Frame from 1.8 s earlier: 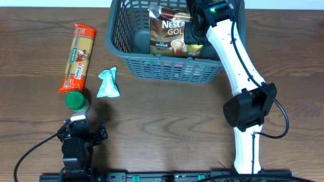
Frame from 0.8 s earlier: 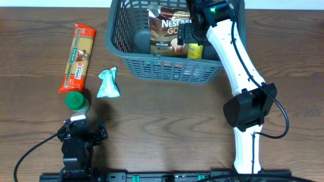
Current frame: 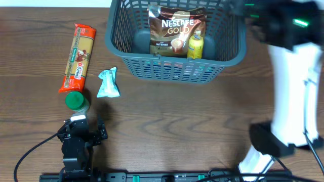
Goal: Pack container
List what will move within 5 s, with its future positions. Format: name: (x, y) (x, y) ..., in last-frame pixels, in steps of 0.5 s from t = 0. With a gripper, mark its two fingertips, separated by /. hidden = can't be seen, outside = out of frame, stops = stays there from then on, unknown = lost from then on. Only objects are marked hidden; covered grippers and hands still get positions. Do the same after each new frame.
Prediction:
left gripper: (68, 119)/(99, 115) (68, 119)/(99, 115) (71, 114)/(104, 112) (54, 91)/(91, 87) (52, 74)/(90, 70) (46, 72)/(81, 67) (49, 82)/(81, 76) (59, 98)/(89, 91) (60, 102)/(90, 94) (62, 107)/(91, 97) (65, 107)/(90, 98)

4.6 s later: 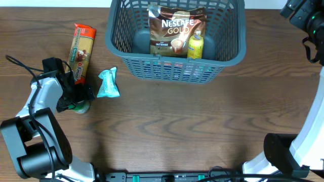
green-lidded jar: (77, 103) (78, 104) (79, 105) (79, 105) hidden (117, 17) (147, 28) (151, 36) (154, 44) (155, 46) (157, 47)
left gripper: (63, 108)/(92, 98) (65, 107)/(90, 99) (68, 107)/(89, 100) (58, 88)/(78, 82) (61, 45)/(84, 42) (105, 19)/(126, 25) (138, 24)/(153, 36) (141, 30)/(155, 42) (145, 36)/(157, 49) (101, 29)/(128, 35) (57, 22)/(98, 21)

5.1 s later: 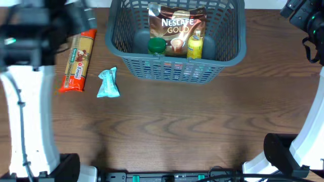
light blue snack packet: (108, 83) (108, 83) (108, 83) (108, 83) (108, 83) (111, 84) (110, 84) (87, 46) (104, 6) (166, 15) (188, 27)
left gripper: (48, 20)/(92, 18) (57, 47)/(94, 45) (71, 68)/(103, 67) (89, 77)/(119, 77) (95, 78)/(124, 79) (103, 80)/(120, 81) (106, 80)/(116, 81) (80, 46)/(90, 45) (93, 8)/(102, 9) (160, 9)/(166, 15) (173, 23)/(182, 28)

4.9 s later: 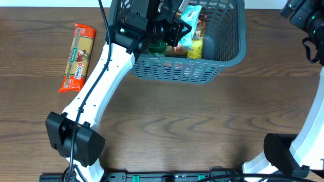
light blue snack packet: (188, 25) (186, 35) (184, 44) (182, 52) stops
orange spaghetti pack: (78, 58) (78, 58) (78, 58) (78, 58) (78, 58) (78, 58) (78, 58) (79, 57) (78, 56) (62, 30) (85, 17)
left gripper: (184, 23)/(190, 29) (128, 23)/(148, 25) (71, 22)/(106, 20) (25, 22)/(70, 18) (48, 33)/(83, 31) (53, 48)/(82, 47) (61, 53)/(88, 55) (68, 56)/(86, 58) (70, 55)/(82, 57) (56, 30)/(68, 32) (77, 16)/(87, 21)

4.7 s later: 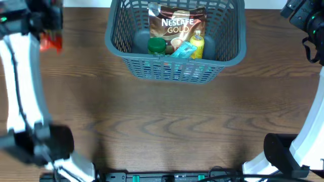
orange spaghetti pack: (52, 13) (106, 19) (160, 25) (176, 39) (171, 62) (170, 67) stops
left gripper: (47, 14)/(59, 15) (97, 18)/(106, 24) (148, 22)/(153, 34) (163, 34)/(166, 47) (163, 35)/(165, 54) (148, 10)/(159, 32) (88, 3)/(123, 13) (76, 2)/(114, 6) (71, 10)/(109, 12) (44, 50)/(82, 43) (17, 89)/(55, 73)

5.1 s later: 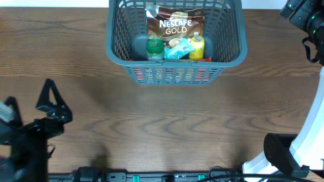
left gripper: (11, 97)/(49, 79) (33, 101)/(64, 85) (55, 105)/(79, 90) (66, 107)/(87, 94) (71, 110)/(90, 96) (74, 111)/(93, 97) (74, 110)/(93, 97) (69, 108)/(97, 100) (68, 105)/(99, 101) stops

